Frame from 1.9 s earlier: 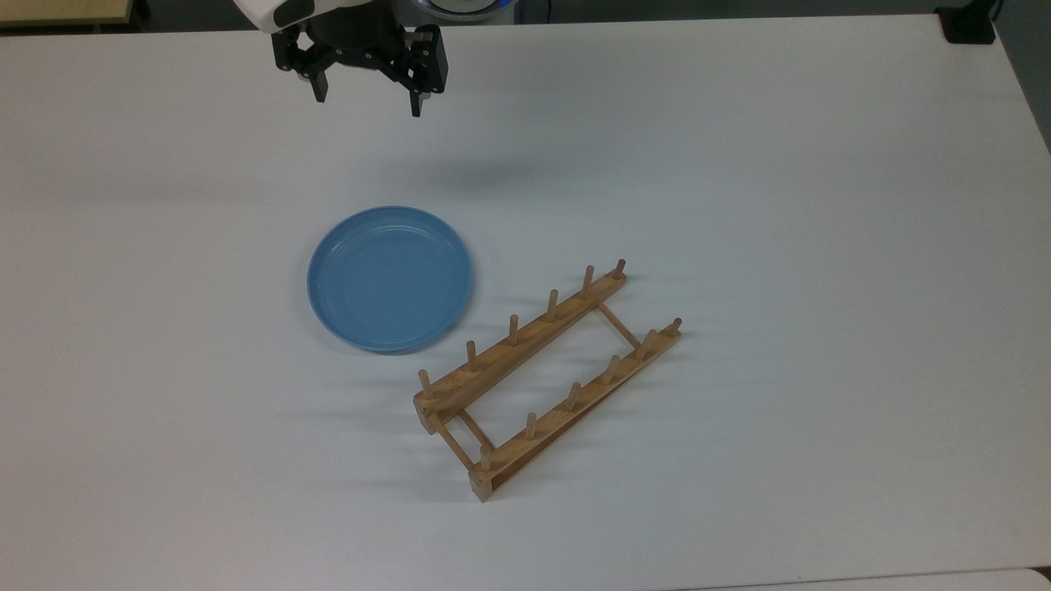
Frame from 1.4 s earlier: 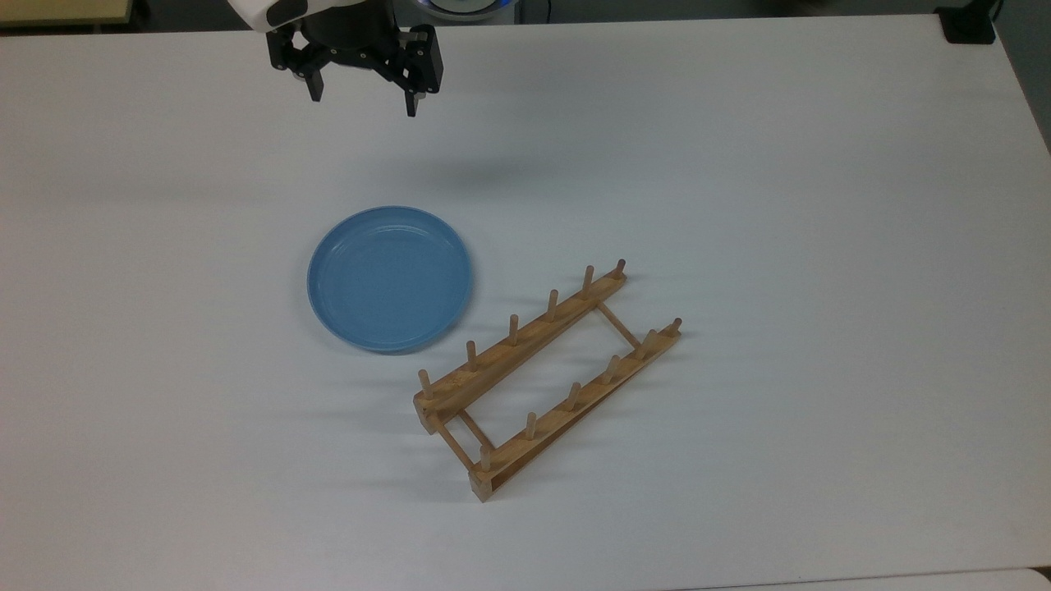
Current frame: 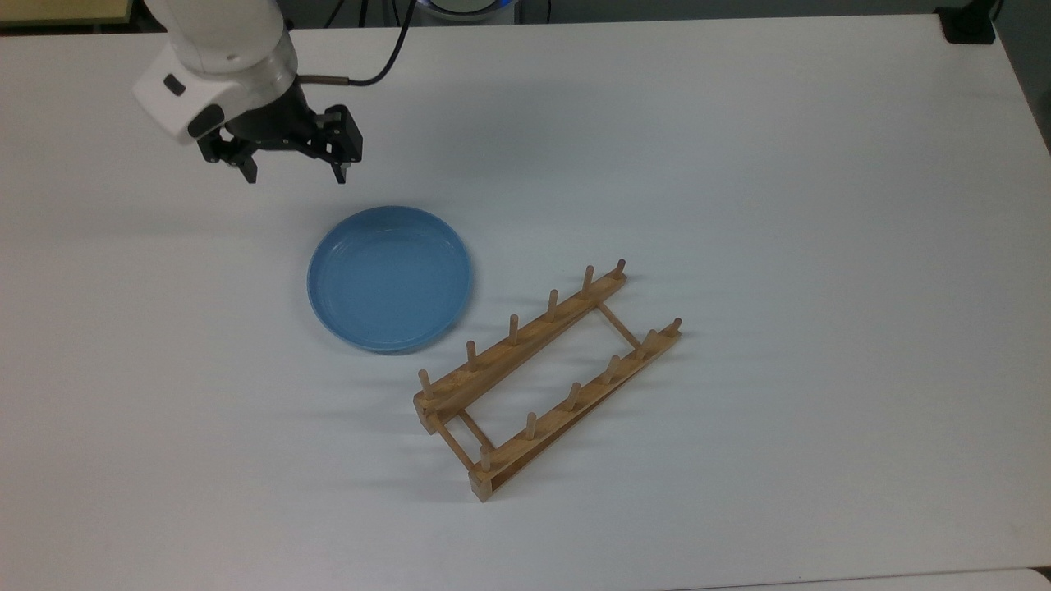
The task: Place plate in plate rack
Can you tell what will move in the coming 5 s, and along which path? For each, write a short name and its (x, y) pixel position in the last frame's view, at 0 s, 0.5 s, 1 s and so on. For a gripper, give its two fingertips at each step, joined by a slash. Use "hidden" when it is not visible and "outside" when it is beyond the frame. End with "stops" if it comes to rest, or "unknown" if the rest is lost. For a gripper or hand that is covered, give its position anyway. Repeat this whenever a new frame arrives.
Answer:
gripper: (258, 175)/(339, 176) (252, 194)/(331, 193) (258, 211)/(332, 210) (260, 260)/(325, 261) (271, 284)/(323, 284) (294, 293)/(331, 293) (298, 294)/(327, 294) (300, 295)/(327, 295) (308, 296)/(322, 296) (312, 297)/(317, 297) (306, 296)/(311, 296)

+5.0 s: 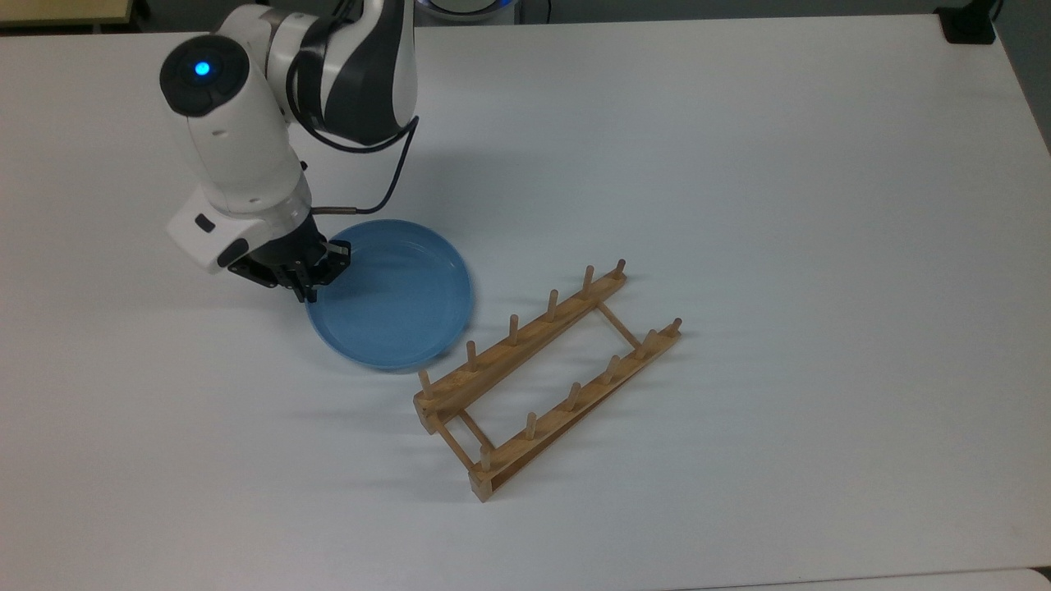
blue plate: (389, 295) (361, 283) (329, 292) (339, 272) (390, 284) (440, 311) (475, 332) (499, 352) (509, 356) (515, 361) (520, 366)
gripper: (307, 297)/(312, 297) (274, 272)/(278, 272) (221, 271)/(227, 271) (214, 237)/(221, 237) (278, 233)/(285, 234) (337, 258)/(343, 259) (393, 289)/(399, 290) (430, 319)/(435, 320) (443, 325)/(448, 326) (463, 330)/(469, 331) (453, 320)/(514, 334)

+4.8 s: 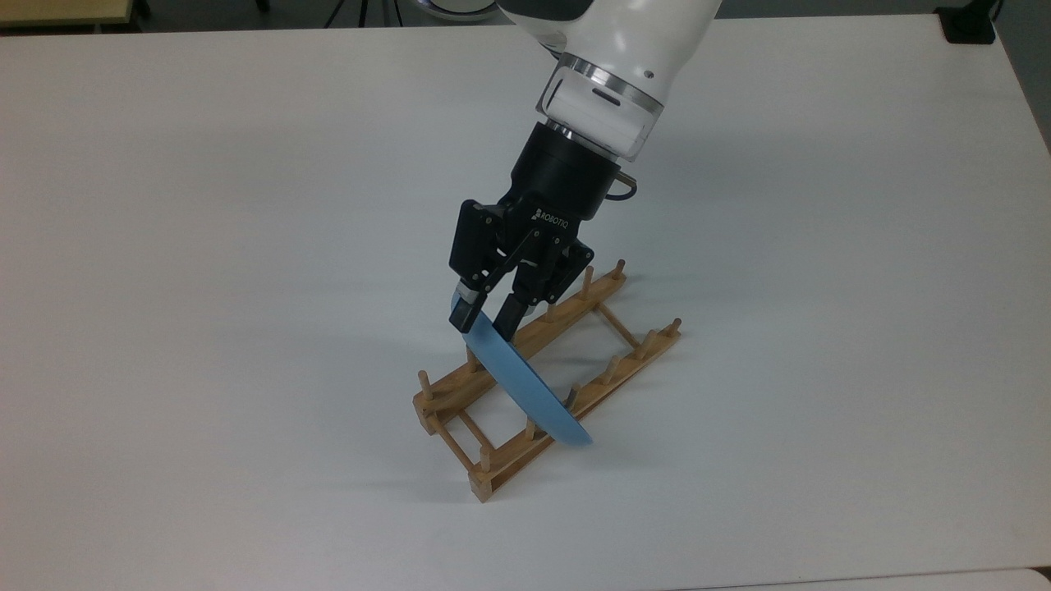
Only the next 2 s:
gripper: (462, 330)/(496, 337) (467, 307)/(549, 331) (552, 261)/(646, 285) (502, 150)/(590, 165) (390, 69)/(481, 78)

